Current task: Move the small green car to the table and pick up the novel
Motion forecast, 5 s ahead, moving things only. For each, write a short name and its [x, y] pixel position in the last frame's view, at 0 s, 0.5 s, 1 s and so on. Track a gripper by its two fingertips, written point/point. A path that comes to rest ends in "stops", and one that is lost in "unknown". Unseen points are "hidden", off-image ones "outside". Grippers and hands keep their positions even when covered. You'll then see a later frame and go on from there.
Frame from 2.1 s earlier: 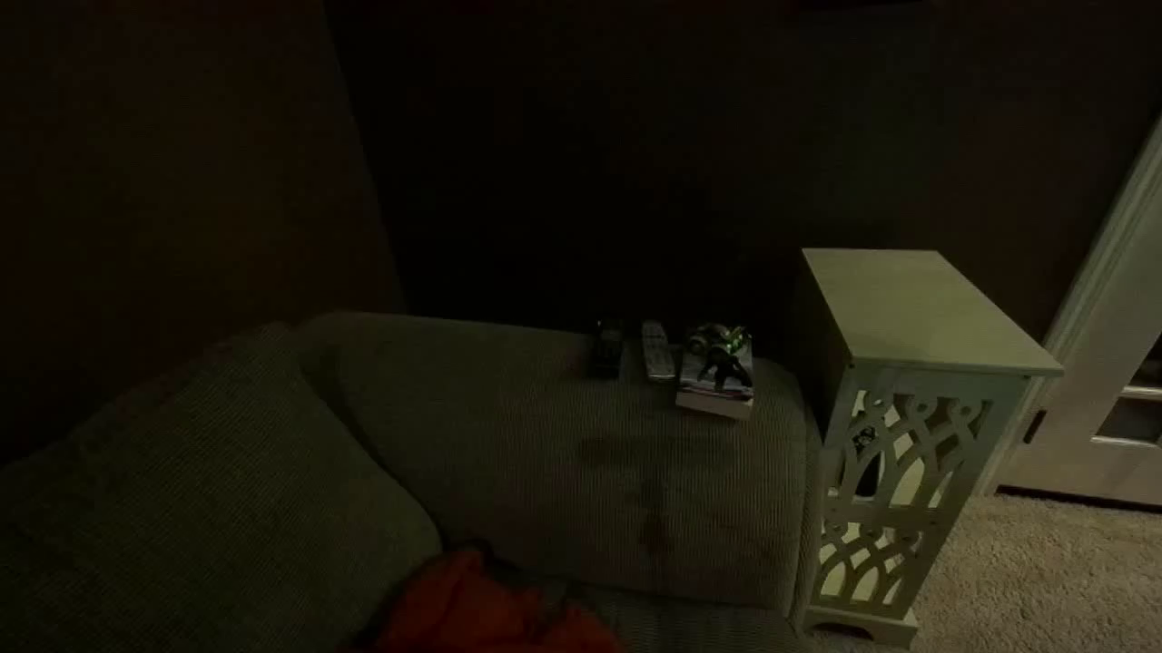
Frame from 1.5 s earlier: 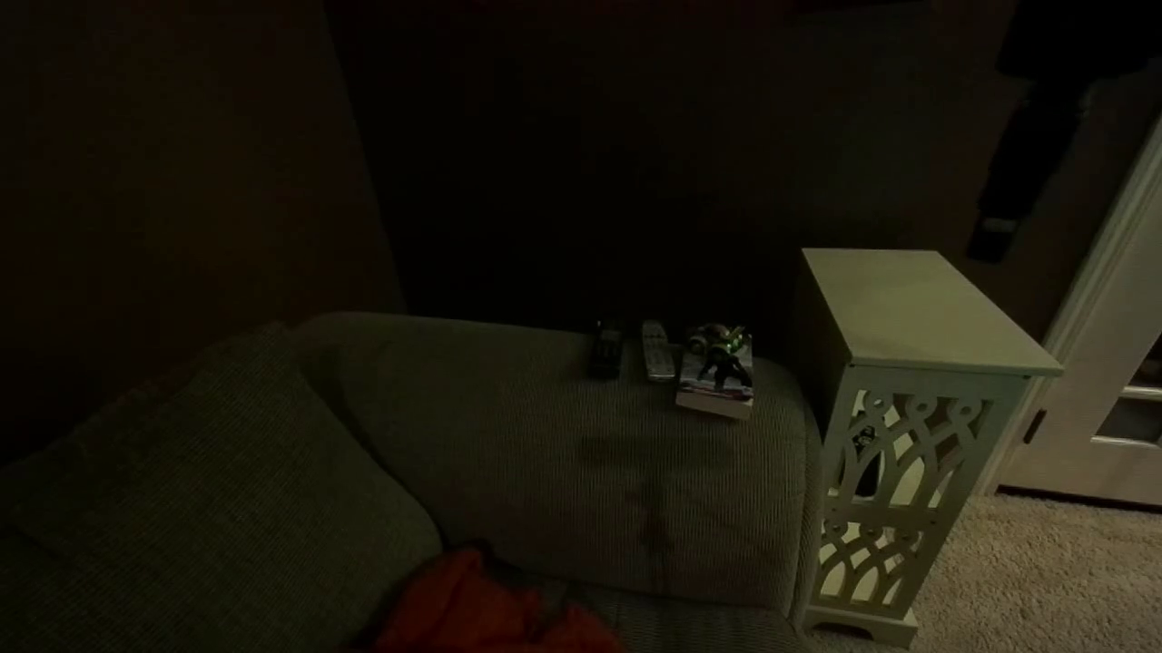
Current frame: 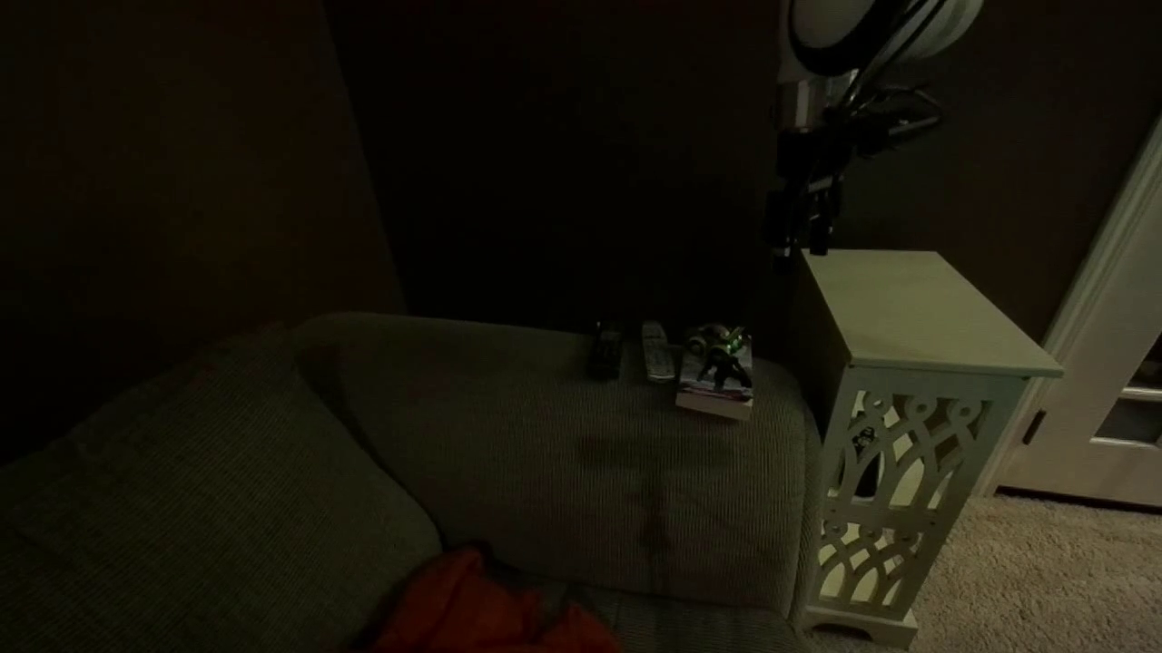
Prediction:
small green toy car: [719, 339] [719, 339] [719, 339] [716, 337] [712, 335] [703, 332] [703, 316] [735, 255] [772, 198] [848, 168] [870, 178]
gripper: [821, 251]/[787, 270] [810, 264]/[777, 281] [766, 301]/[740, 321] [725, 326]/[701, 346] [720, 325]/[699, 340] [710, 322]/[694, 334] [704, 309]/[688, 322] [744, 249]/[723, 263] [773, 190]/[748, 198] [861, 156]/[829, 162] [883, 169]/[851, 174]

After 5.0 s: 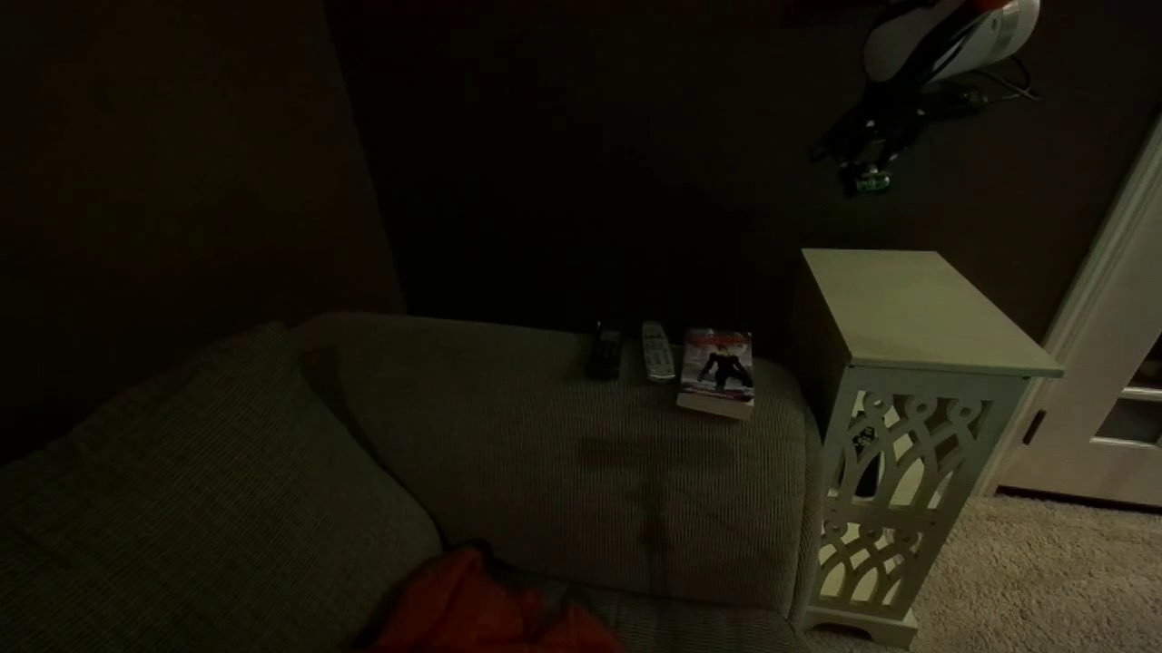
small green toy car: [870, 178] [863, 217] [848, 239] [844, 251] stops
gripper: [883, 169]/[851, 174] [879, 213]/[848, 217] [858, 236]/[828, 238] [863, 243]/[833, 242] [865, 229]/[818, 231] [795, 213]/[752, 219] [788, 224]/[746, 229] [794, 280]/[763, 278] [782, 309]/[763, 302] [765, 319]/[752, 319] [718, 350]/[713, 359]

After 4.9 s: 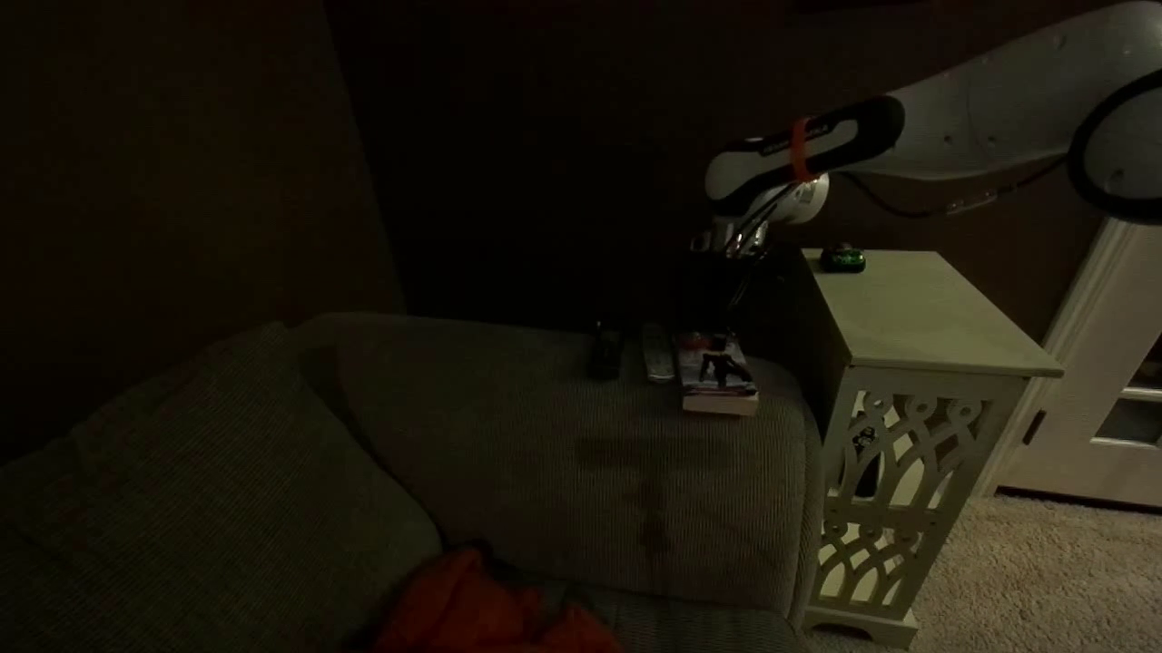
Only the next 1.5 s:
gripper: [729, 347]/[723, 355] [712, 348]/[708, 356] [699, 333]/[697, 335] [690, 310]/[690, 311]

